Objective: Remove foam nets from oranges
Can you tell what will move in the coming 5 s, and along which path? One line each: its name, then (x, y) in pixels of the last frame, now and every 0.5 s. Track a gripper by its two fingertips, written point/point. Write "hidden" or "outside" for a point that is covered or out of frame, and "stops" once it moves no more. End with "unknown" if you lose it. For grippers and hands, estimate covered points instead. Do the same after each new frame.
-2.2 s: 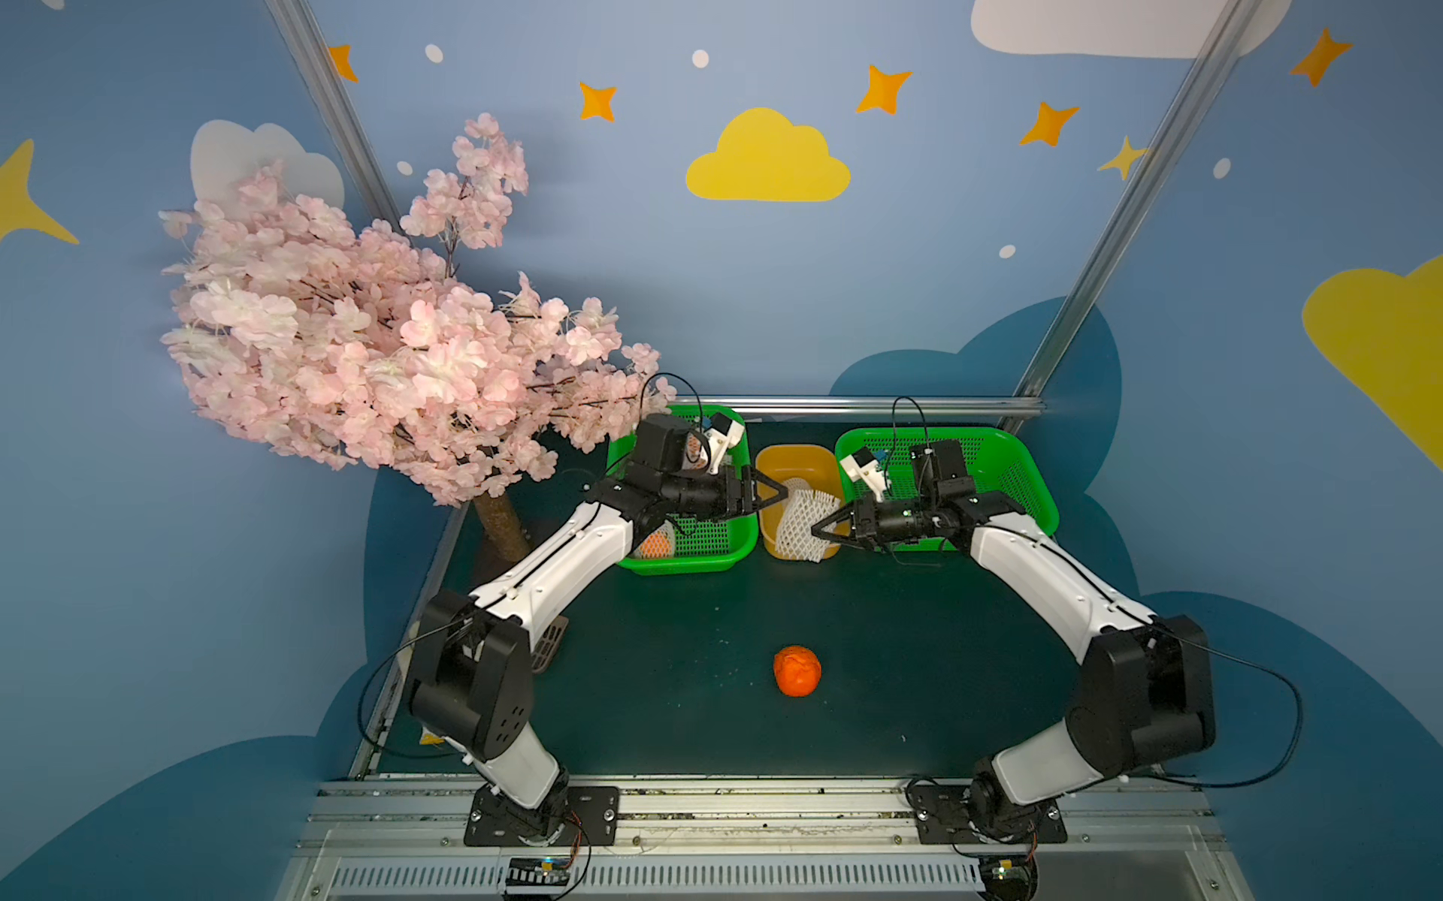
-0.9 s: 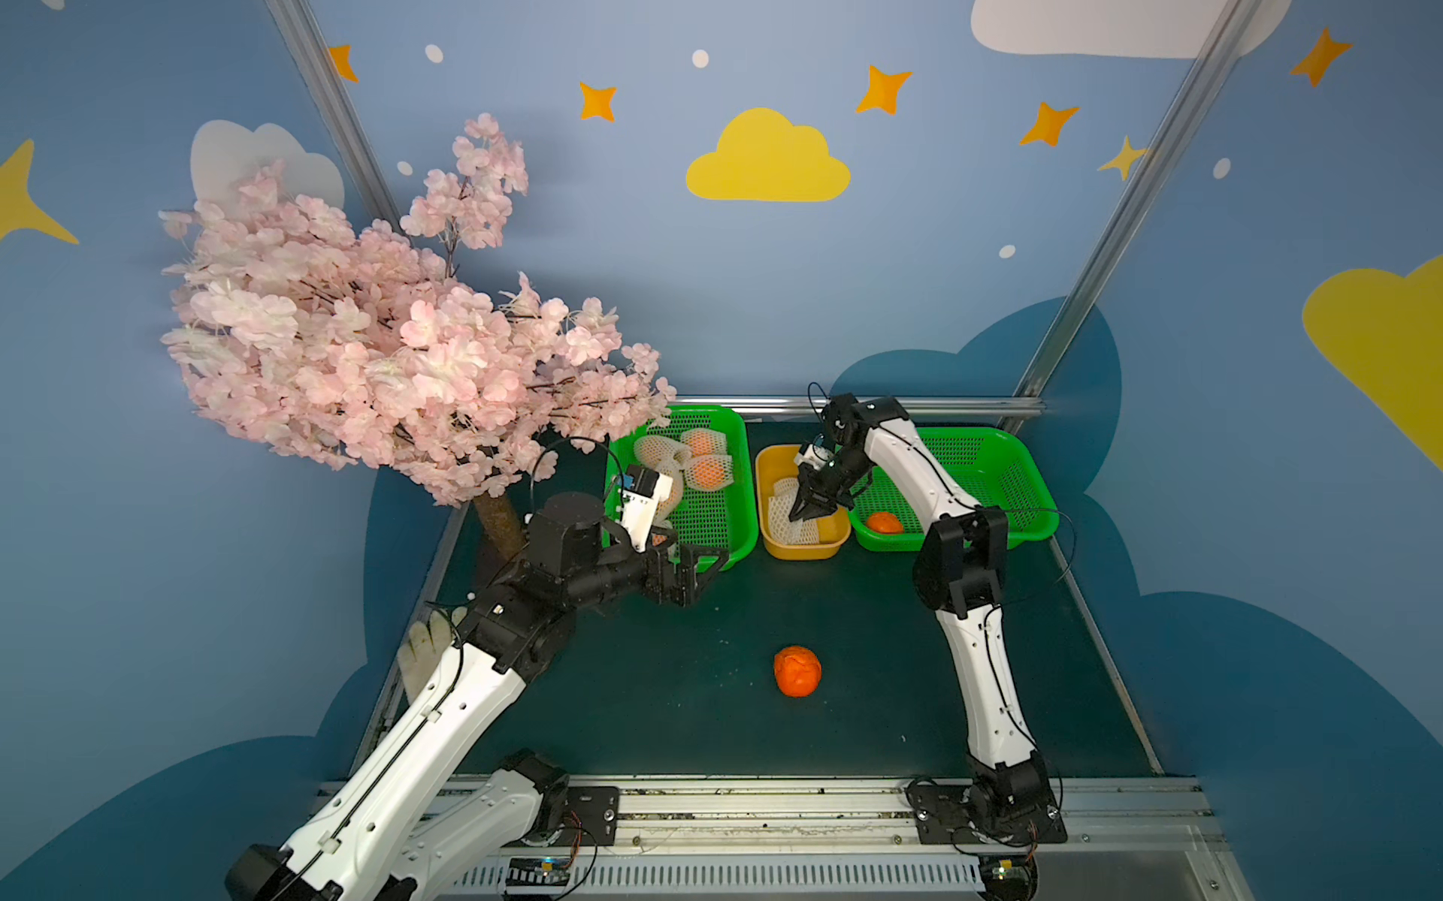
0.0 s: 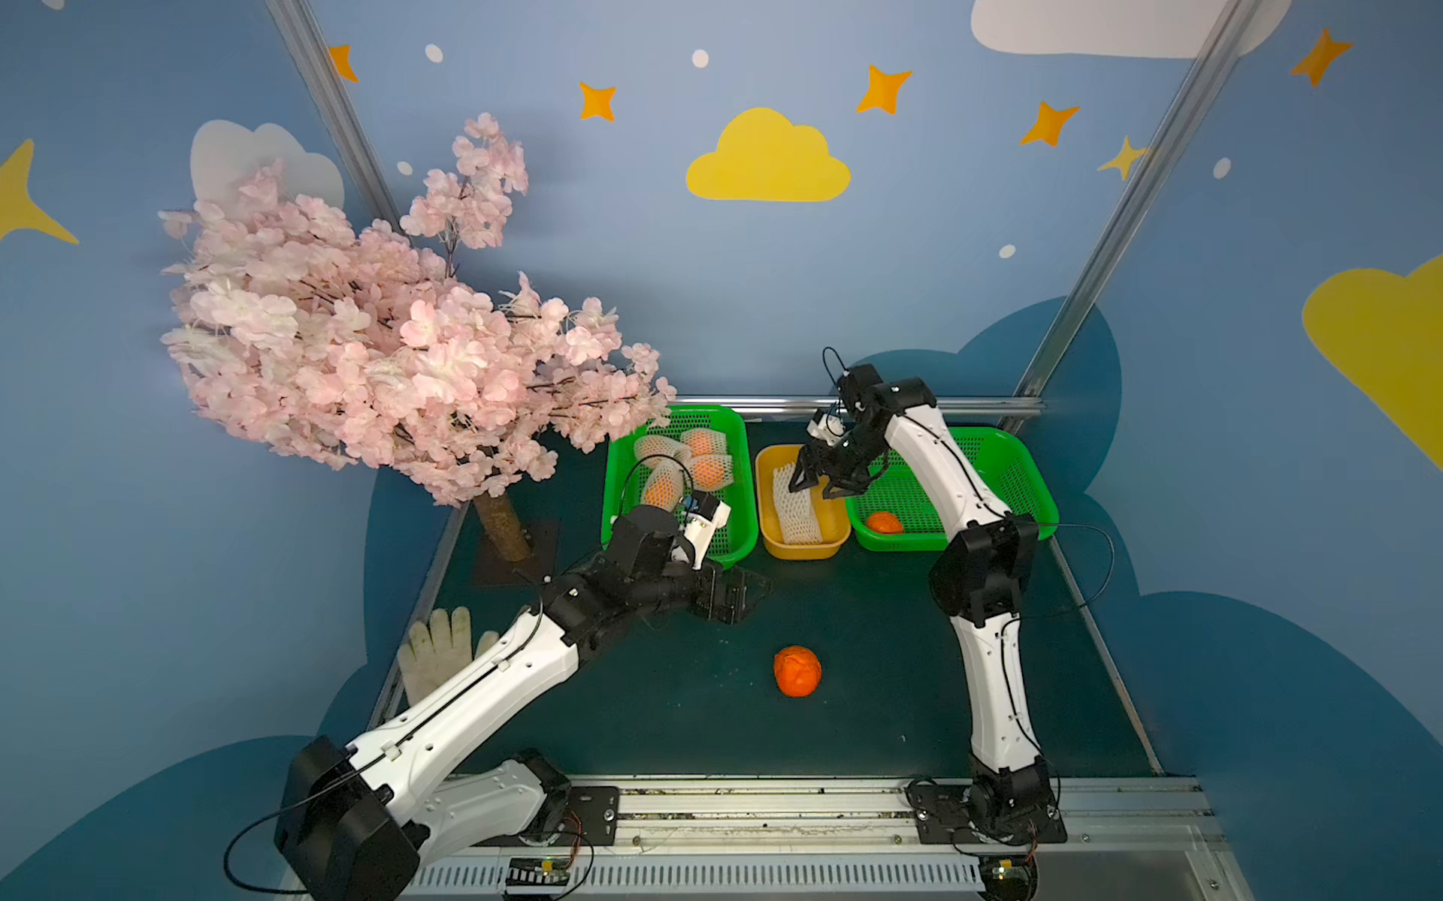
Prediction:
left gripper: (764, 586)/(764, 579) (767, 583)/(767, 577) (764, 583)/(764, 577) (765, 582)/(765, 576) (766, 580)/(766, 573) (760, 581)/(760, 575) (751, 588)/(751, 581) (735, 592)/(735, 586) (726, 595)/(726, 588) stops
right gripper: (789, 489)/(823, 498) (782, 487)/(816, 496) (785, 507)/(818, 511) (804, 503)/(834, 498) (809, 490)/(835, 486) (807, 535)/(830, 538) (812, 651)/(843, 660) (796, 655)/(830, 667) (789, 664)/(825, 671) stops

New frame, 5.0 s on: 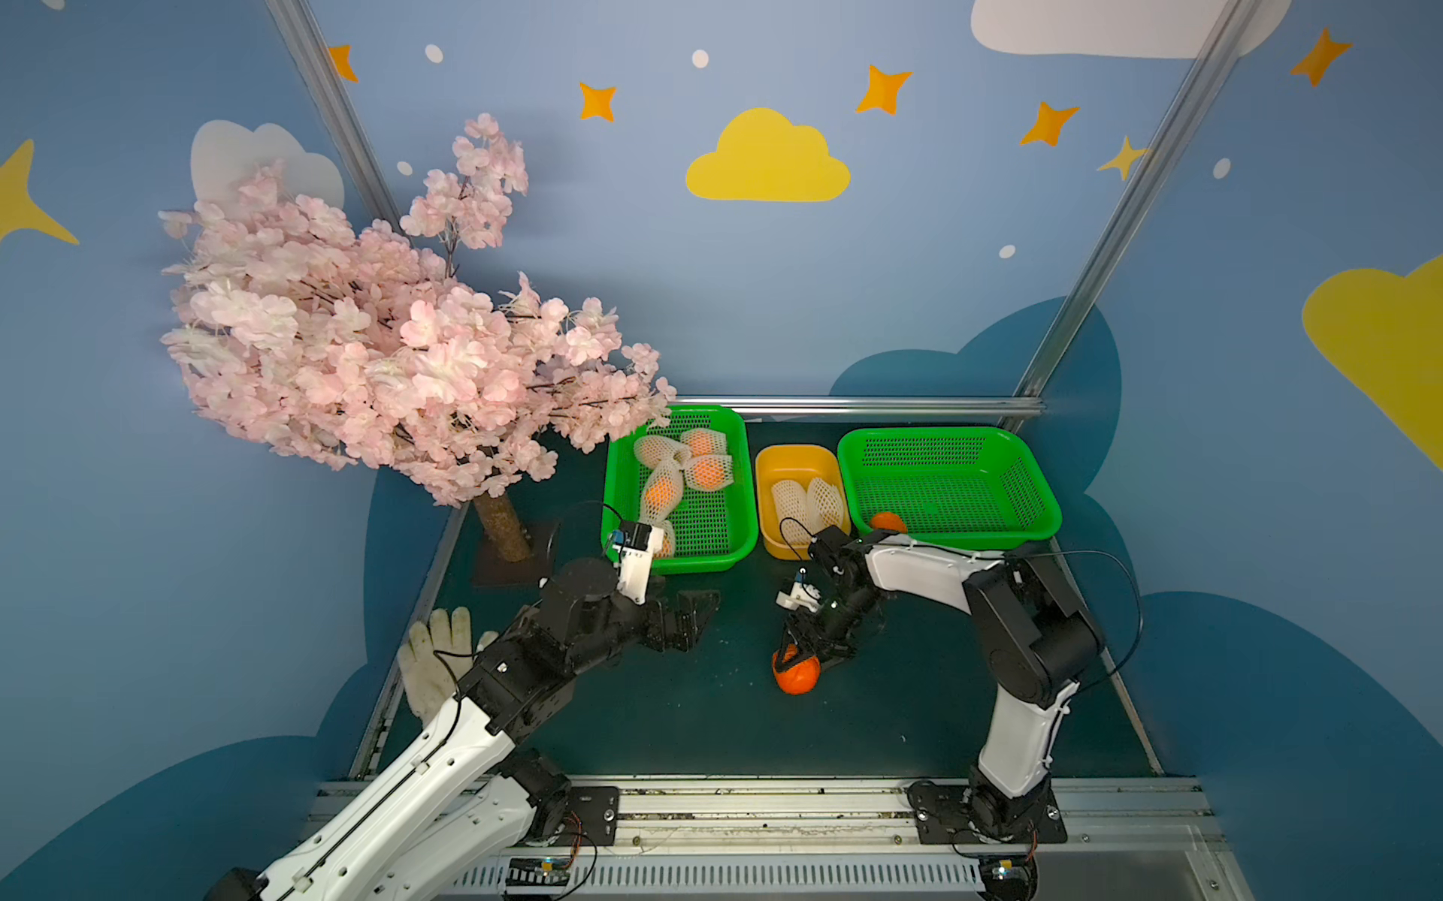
orange: (796, 671) (849, 600) (903, 529) (924, 505) (923, 514) (920, 522) (912, 514) (909, 487) hidden hidden (906, 478)
left gripper: (719, 599)/(719, 592) (727, 587)/(727, 580) (734, 575)/(734, 568) (736, 569)/(736, 562) (734, 566)/(734, 560) (726, 554)/(725, 545) (702, 541)/(698, 523) (687, 531)/(672, 510) (682, 529)/(630, 534) (679, 541)/(633, 543) (677, 539)/(639, 542)
right gripper: (778, 664)/(816, 664) (831, 591)/(869, 598) (885, 518)/(921, 531) (906, 495)/(942, 508) (905, 505)/(942, 514) (901, 512)/(944, 520) (896, 499)/(938, 513) (882, 483)/(922, 495) (855, 506)/(884, 511) (855, 512)/(886, 519) (852, 521)/(886, 528)

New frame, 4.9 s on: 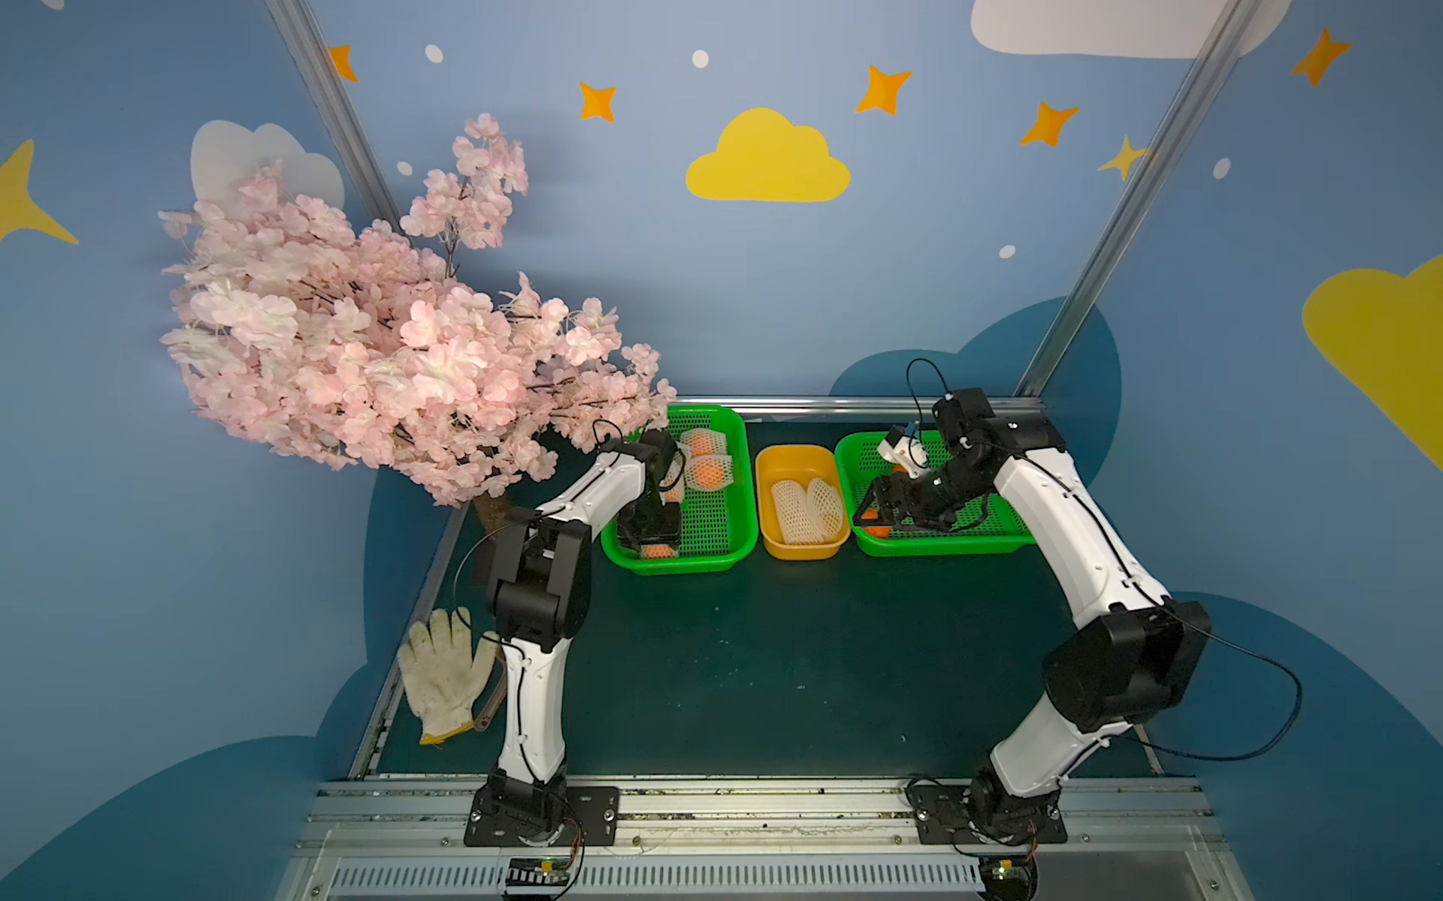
orange: (658, 543) (665, 534) (706, 538) (755, 593) (772, 611) (782, 620) (792, 629) (794, 631) (796, 635) (798, 635) (801, 646)
white foam net: (658, 541) (665, 534) (706, 536) (755, 591) (772, 609) (782, 619) (792, 629) (794, 628) (796, 628) (798, 622) (801, 604)
left gripper: (676, 543)/(638, 545) (681, 525)/(645, 529) (721, 532)/(688, 541) (770, 588)/(738, 595) (774, 600)/(751, 600) (767, 602)/(754, 592) (759, 603)/(757, 585) (758, 606)/(758, 590) (755, 604)/(755, 597) (760, 606)/(760, 599) (788, 596)/(788, 590)
right gripper: (852, 520)/(886, 527) (852, 523)/(886, 529) (850, 523)/(884, 532) (846, 553)/(874, 565) (835, 571)/(861, 586) (823, 586)/(845, 603) (810, 601)/(830, 620) (794, 608)/(821, 626) (796, 606)/(805, 610) (798, 601)/(803, 604) (798, 584)/(802, 589)

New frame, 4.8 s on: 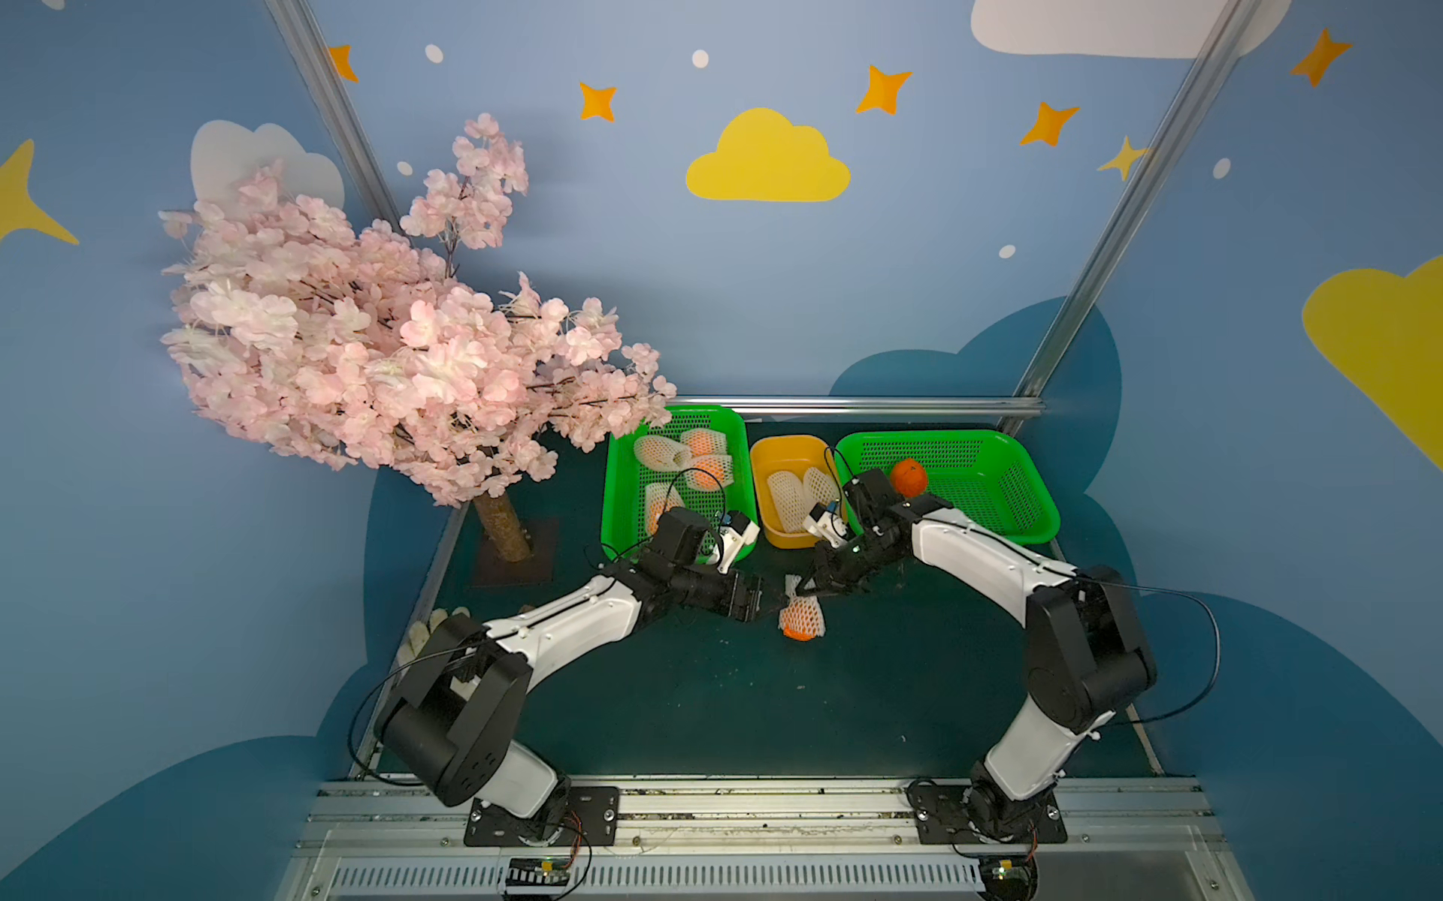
orange: (800, 622) (803, 683) (841, 714) (846, 707) (852, 701) stops
white foam net: (800, 608) (803, 597) (832, 550) (816, 535) (800, 521) (785, 507) stops
left gripper: (780, 599)/(780, 592) (800, 592)/(800, 586) (816, 617)/(816, 610) (794, 616)/(794, 610) (773, 616)/(773, 609) (751, 615)/(751, 608) (750, 595)/(750, 588) (749, 574)/(749, 568) (749, 554)/(749, 547) stops
right gripper: (796, 588)/(800, 592) (800, 579)/(805, 583) (837, 529)/(839, 534) (818, 517)/(821, 522) (799, 505)/(804, 510) (780, 493)/(787, 498) (793, 492)/(801, 499) (806, 490)/(815, 499) (818, 489)/(830, 500) (830, 591)/(858, 604) (839, 675)/(881, 687)

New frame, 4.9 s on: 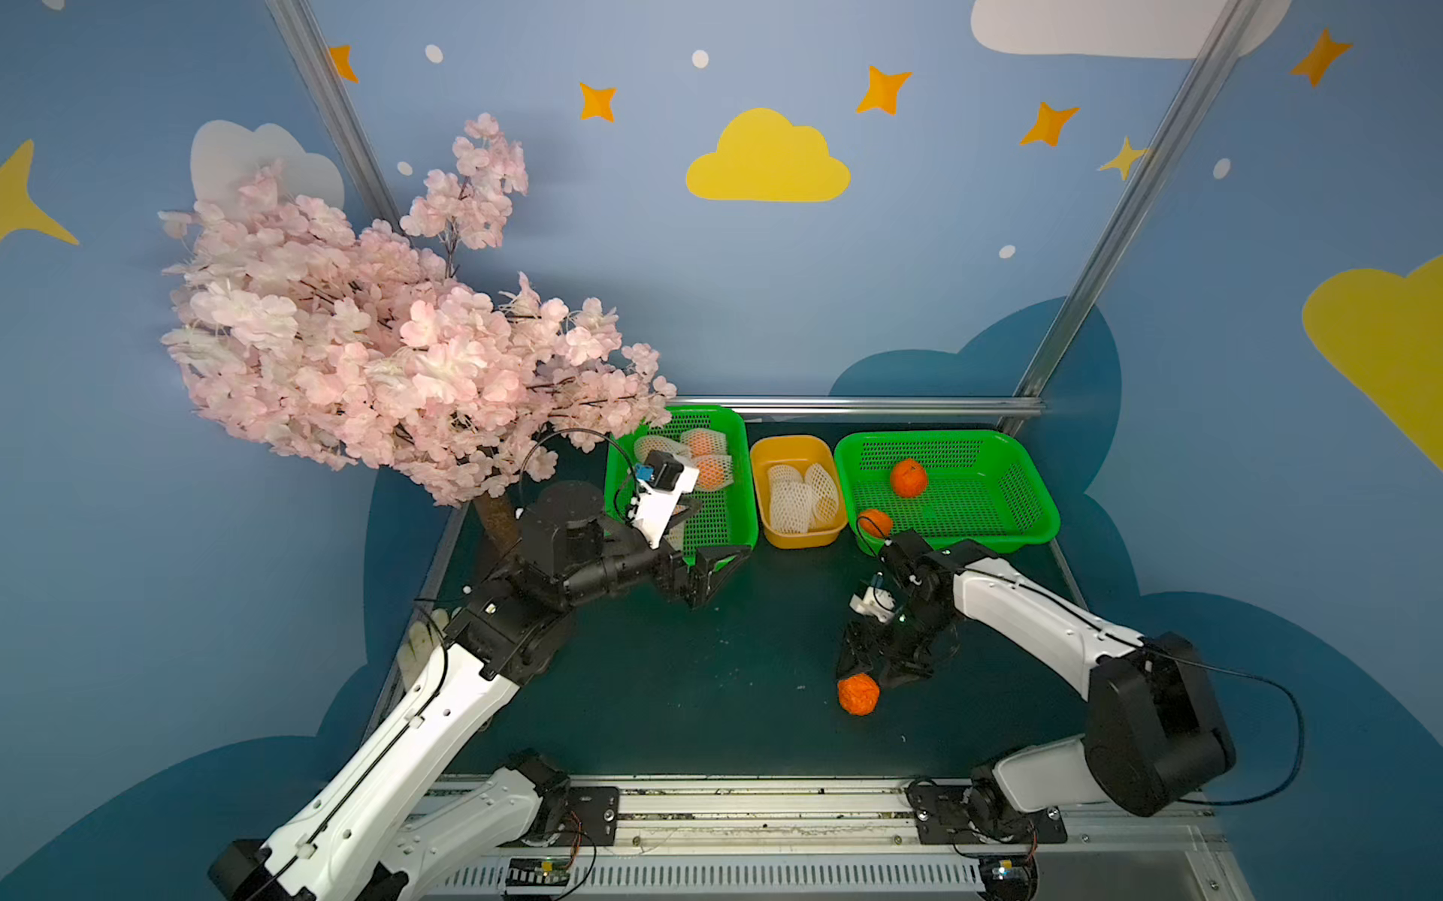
orange: (857, 694) (857, 694) (857, 694) (878, 623) (904, 534) (912, 514) (916, 502) (909, 519) (915, 516) (936, 519) (945, 520)
left gripper: (749, 556)/(749, 550) (738, 559)/(737, 552) (728, 561)/(726, 554) (729, 558)/(728, 551) (730, 554)/(730, 547) (732, 548)/(732, 541) (733, 537)/(732, 529) (729, 513)/(724, 498) (702, 502)/(690, 484) (697, 501)/(654, 503) (690, 501)/(639, 511)
right gripper: (839, 673)/(882, 687) (838, 683)/(880, 689) (837, 692)/(879, 692) (860, 622)/(898, 623) (886, 532)/(924, 538) (895, 512)/(931, 517) (900, 500)/(934, 504) (891, 513)/(929, 519) (878, 502)/(918, 516) (852, 502)/(874, 514) (846, 512)/(860, 524)

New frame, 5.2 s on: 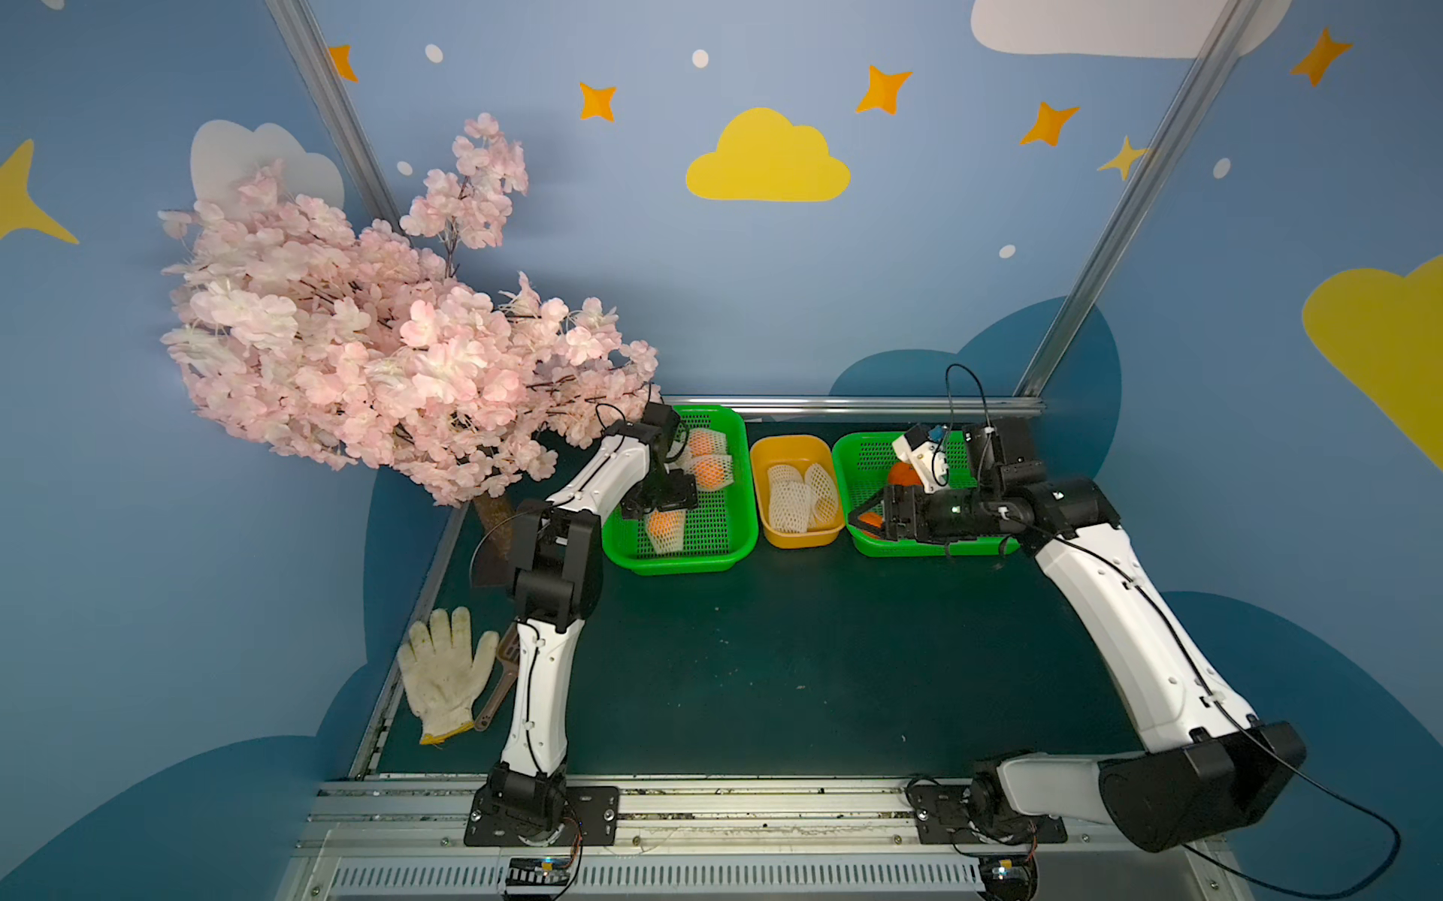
orange: (663, 523) (663, 527) (689, 517) (723, 529) (781, 605) (788, 621) stops
white foam net: (665, 525) (665, 527) (691, 518) (726, 532) (783, 608) (790, 624) (791, 625) (791, 622) stops
left gripper: (688, 502)/(638, 511) (681, 511)/(643, 516) (708, 502)/(671, 507) (744, 514)/(707, 520) (801, 585)/(763, 594) (808, 598)/(757, 609) (793, 593)/(753, 603) (783, 587)/(766, 594) (788, 587)/(784, 589) stops
right gripper: (850, 518)/(861, 532) (848, 523)/(857, 534) (848, 526)/(858, 538) (848, 534)/(862, 546) (850, 551)/(872, 568) (847, 564)/(877, 582) (831, 577)/(864, 593) (816, 582)/(847, 595) (808, 582)/(835, 593) (804, 584)/(823, 593) (800, 587)/(812, 594)

